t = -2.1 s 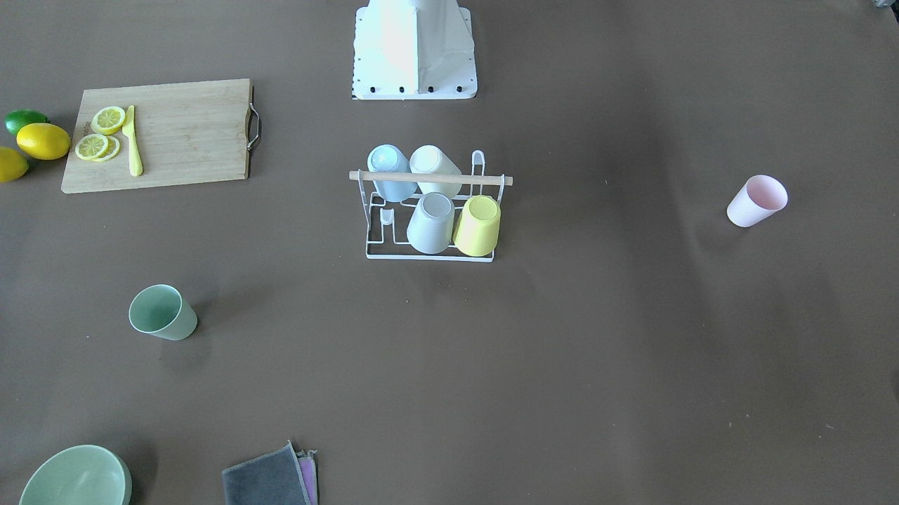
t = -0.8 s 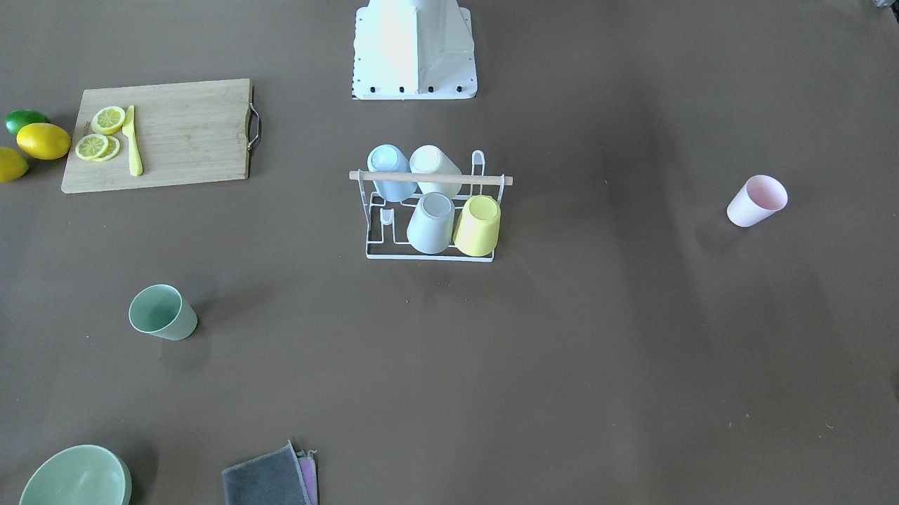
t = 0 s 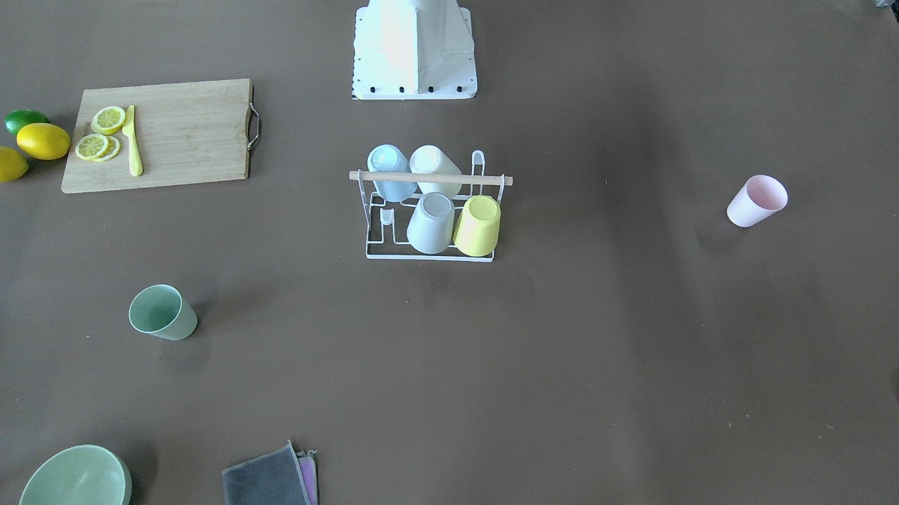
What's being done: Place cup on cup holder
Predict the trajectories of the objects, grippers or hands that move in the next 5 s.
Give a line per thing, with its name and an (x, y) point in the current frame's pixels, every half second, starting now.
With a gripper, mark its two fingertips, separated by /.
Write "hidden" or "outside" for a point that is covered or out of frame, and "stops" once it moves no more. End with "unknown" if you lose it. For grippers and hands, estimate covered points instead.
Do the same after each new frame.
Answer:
robot's left gripper: outside outside outside outside outside outside outside/(890, 210) outside/(849, 248) (884, 254)/(820, 243) (840, 248)/(780, 232) (790, 215)/(738, 198)
robot's right gripper: outside outside outside outside outside outside outside outside (83, 259)/(14, 276) (121, 302)/(50, 318) (146, 360)/(75, 377)

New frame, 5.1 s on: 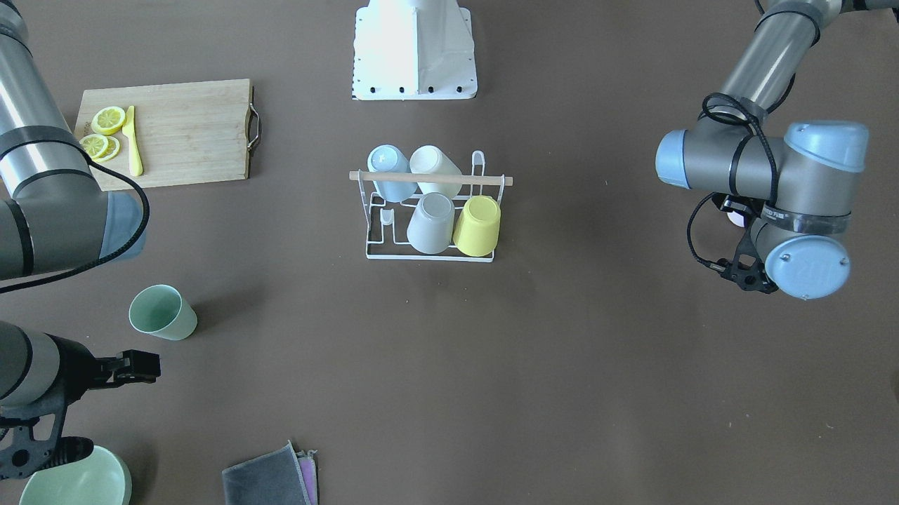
pink cup: (757, 201) (757, 201) (757, 201) (757, 201) (757, 201) hidden hidden hidden hidden (666, 182) (648, 161)
robot's left gripper: (782, 208)/(731, 191) (783, 206)/(732, 185) (768, 222)/(723, 196) (768, 225)/(726, 198) (778, 221)/(736, 194) (786, 212)/(745, 188) (787, 203)/(755, 185) (802, 215)/(767, 199) (749, 221)/(716, 203) (694, 211)/(663, 188) (655, 183)/(624, 157)
robot's right gripper: (151, 375)/(81, 392) (175, 375)/(111, 390) (204, 345)/(146, 357) (202, 330)/(145, 346) (192, 327)/(135, 345) (190, 330)/(135, 350) (187, 331)/(133, 351) (183, 329)/(130, 348) (189, 327)/(136, 346) (188, 323)/(135, 339) (184, 318)/(131, 332)

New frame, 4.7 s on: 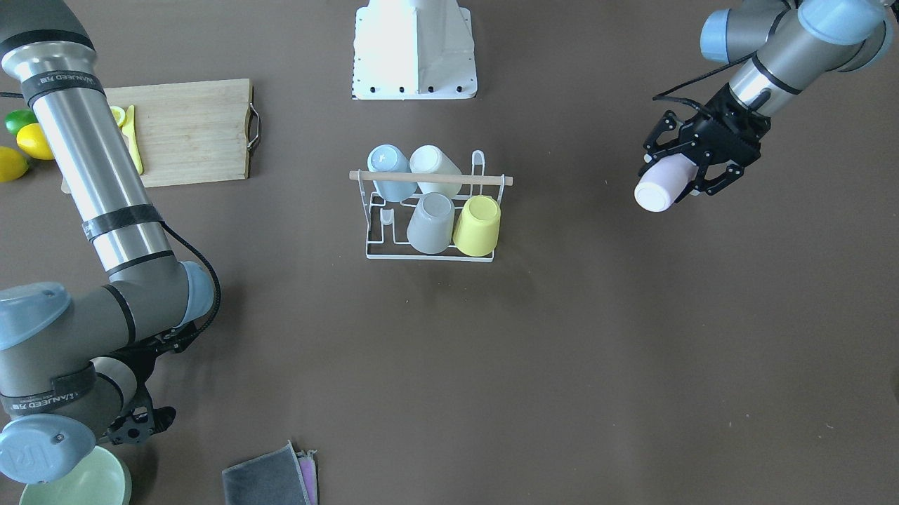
pink cup: (666, 182) (635, 145) (602, 117) (568, 111) (533, 105) (504, 106) (490, 123) (487, 128) (484, 134) (482, 139) (481, 143)
mint green cup: hidden hidden hidden hidden hidden hidden (135, 346) (150, 376) (165, 406) (181, 432) (204, 416)
robot's left gripper: (673, 200)/(642, 176) (642, 170)/(611, 142) (606, 135)/(575, 105) (566, 110)/(532, 84) (525, 107)/(491, 82) (517, 129)/(481, 106) (503, 145)/(467, 123) (501, 150)/(466, 129) (495, 156)/(461, 134) (494, 159)/(460, 138) (493, 164)/(459, 143)
robot's right gripper: (185, 320)/(132, 335) (185, 317)/(132, 330) (190, 312)/(137, 323) (192, 308)/(139, 317) (185, 305)/(147, 312) (184, 312)/(144, 321) (181, 342)/(139, 355) (185, 384)/(141, 403) (204, 429)/(157, 451) (219, 440)/(169, 464) (258, 440)/(210, 466)

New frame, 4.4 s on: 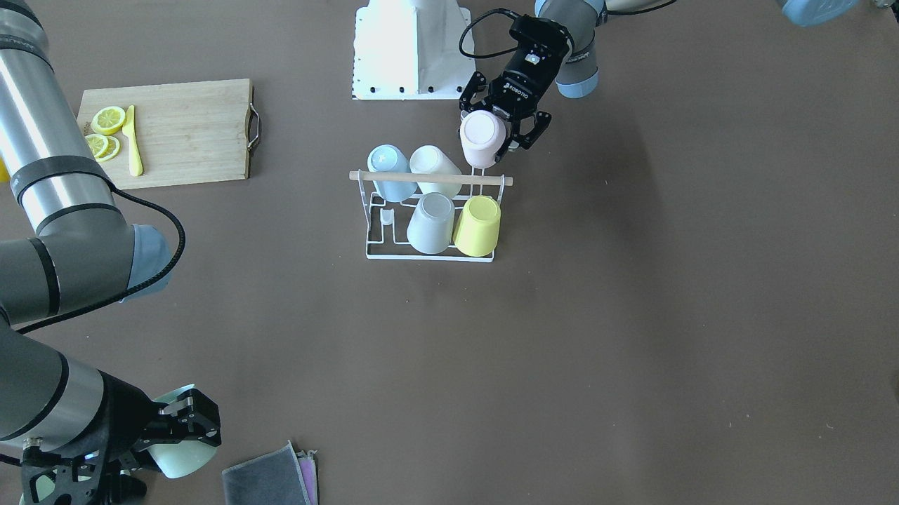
pink cup: (482, 139) (481, 143) (481, 146) (480, 150) (480, 164) stops
mint green cup: (178, 433) (201, 418) (224, 402) (247, 387) (292, 339) (331, 293) (369, 248) (392, 221) (399, 210) (394, 212) (391, 212)
robot's left gripper: (494, 159)/(460, 138) (493, 163)/(459, 143) (493, 168)/(459, 147) (495, 168)/(455, 143) (500, 167)/(455, 137) (529, 151)/(483, 120) (572, 172)/(523, 149) (658, 227)/(606, 214) (812, 224)/(762, 227) outside/(856, 180) outside
robot's right gripper: (218, 441)/(168, 464) (253, 440)/(205, 466) (278, 423)/(231, 456) (291, 392)/(246, 429) (329, 335)/(292, 375) (369, 274)/(339, 317) (398, 235)/(375, 278) (426, 205)/(407, 246) (426, 194)/(411, 234) (417, 202)/(401, 243) (415, 198)/(399, 239)

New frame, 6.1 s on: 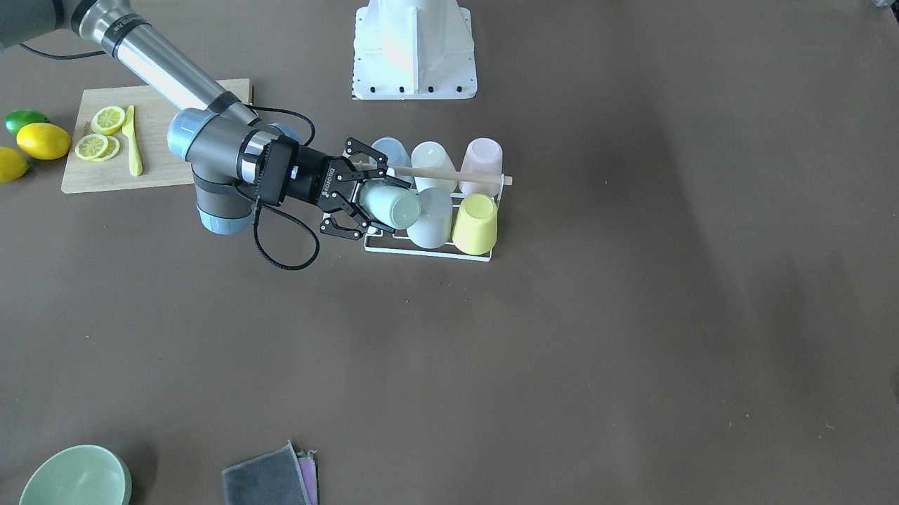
robot's right gripper: (413, 191)/(399, 231) (413, 189)/(399, 229) (409, 185)/(393, 232) (399, 189)/(378, 247) (347, 279)/(309, 330) (269, 346)/(214, 376) (209, 306)/(151, 316) (135, 263)/(76, 264) (18, 244)/outside outside outside

